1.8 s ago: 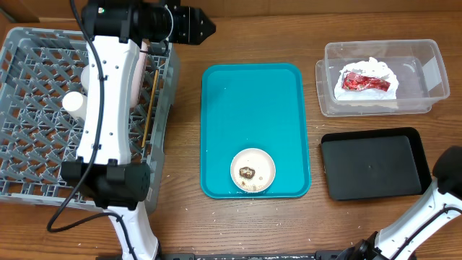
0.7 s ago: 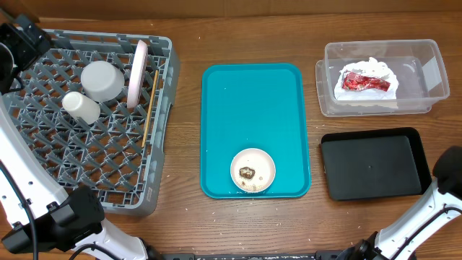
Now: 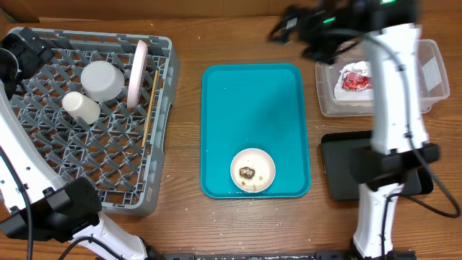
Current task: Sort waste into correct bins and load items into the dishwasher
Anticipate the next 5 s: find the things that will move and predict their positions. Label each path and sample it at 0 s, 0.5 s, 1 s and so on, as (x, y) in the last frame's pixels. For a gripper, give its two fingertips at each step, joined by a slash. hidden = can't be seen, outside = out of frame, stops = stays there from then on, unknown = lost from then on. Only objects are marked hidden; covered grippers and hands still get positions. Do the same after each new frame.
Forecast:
small pink bowl: (253, 170) (253, 170) (253, 170) (253, 170) (253, 170) (254, 173) (257, 174) (285, 168) (330, 158) (364, 153) (369, 151)
brown food scrap: (247, 173) (247, 173) (247, 173) hidden hidden hidden hidden hidden hidden (367, 153) hidden
white rice: (253, 173) (253, 173) (253, 173) (253, 173) (253, 173) (254, 174) (257, 176) (286, 170) (332, 161) (368, 157) (374, 164)
robot's right gripper: (272, 40)/(304, 56) (222, 143)/(259, 136) (222, 138)/(246, 135) (219, 179)/(241, 170) (227, 191)/(243, 182) (235, 193)/(242, 189) (243, 191)/(243, 191) (275, 157)/(275, 157) (346, 124)/(346, 124) (353, 141)/(353, 141) (380, 136)/(380, 136)

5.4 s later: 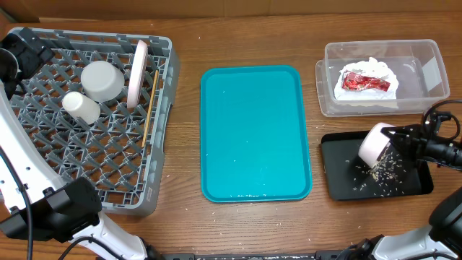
small pink bowl: (376, 144) (375, 141) (372, 142) (368, 144) (365, 142) (368, 136) (367, 139) (366, 139) (369, 135) (387, 123) (391, 114)
robot's right gripper: (379, 132)/(379, 132) (380, 128)/(380, 128) (382, 127)/(382, 127) (373, 134)/(373, 134) (376, 128)/(376, 128) (378, 125)/(378, 125) (380, 125)/(380, 125) (380, 125)/(380, 125) (382, 123)/(382, 123) (391, 105)/(391, 105) (364, 89)/(364, 89)

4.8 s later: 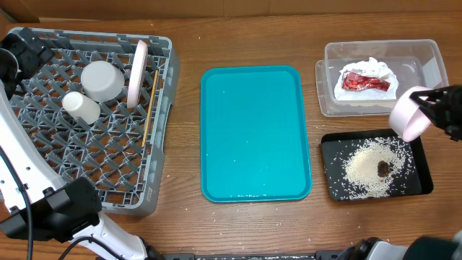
small pink bowl: (411, 113) (352, 121) (287, 133) (247, 141) (247, 141) (247, 141) (247, 141) (247, 141) (247, 134) (154, 84) (64, 108)
robot's left gripper: (17, 86)/(48, 53) (17, 86)/(48, 54) (17, 86)/(48, 54) (31, 88)/(59, 55) (158, 71)/(190, 61) (264, 118)/(280, 124) (258, 139)/(273, 146) (256, 152)/(270, 159) (263, 151)/(264, 152) (193, 64)/(194, 64) (55, 82)/(55, 82)
robot's right gripper: (407, 96)/(407, 96) (277, 97)/(277, 97) (233, 141)/(233, 141) (222, 144)/(245, 143) (293, 52)/(331, 68) (404, 37)/(435, 68) (416, 39)/(446, 71) stops

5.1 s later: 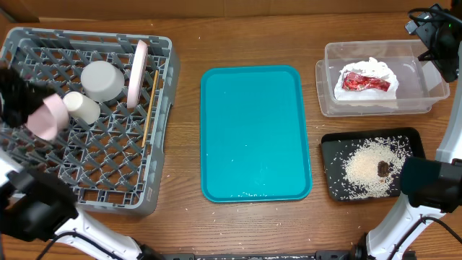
small pink bowl: (47, 117) (67, 117) (76, 120) (73, 129) (68, 138) (64, 146) (65, 148) stops
robot's left gripper: (57, 93)/(57, 93) (68, 100)/(68, 100) (78, 107)/(78, 107) (60, 138)/(58, 116) (33, 136)/(34, 133) (60, 129)/(60, 129) (48, 166)/(48, 166) (55, 150)/(69, 131) (67, 155)/(101, 121) (108, 137)/(149, 129) (118, 155)/(158, 152)

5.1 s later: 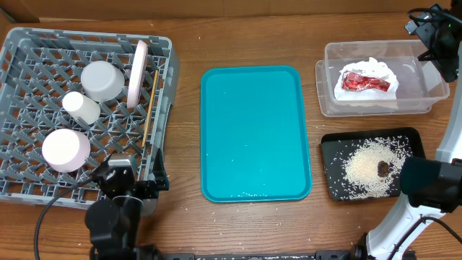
robot's left gripper: (118, 152)/(158, 150) (129, 146)/(168, 148) (131, 149)/(170, 150) stops
robot's right gripper: (416, 39)/(446, 71) (416, 39)/(446, 71) (416, 39)/(446, 71) (416, 39)/(446, 71) (416, 39)/(446, 71) (416, 39)/(446, 71) (419, 29)/(452, 60) outside outside (392, 79)/(424, 101) (372, 128)/(402, 140)

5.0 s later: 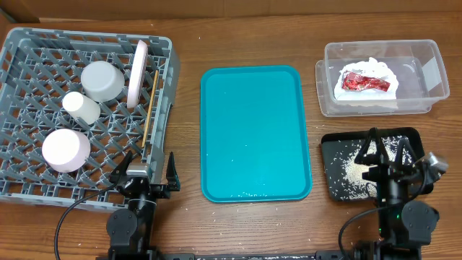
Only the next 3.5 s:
robot's right gripper: (372, 128)/(402, 140) (365, 137)/(395, 148) (342, 144)/(378, 147) stops

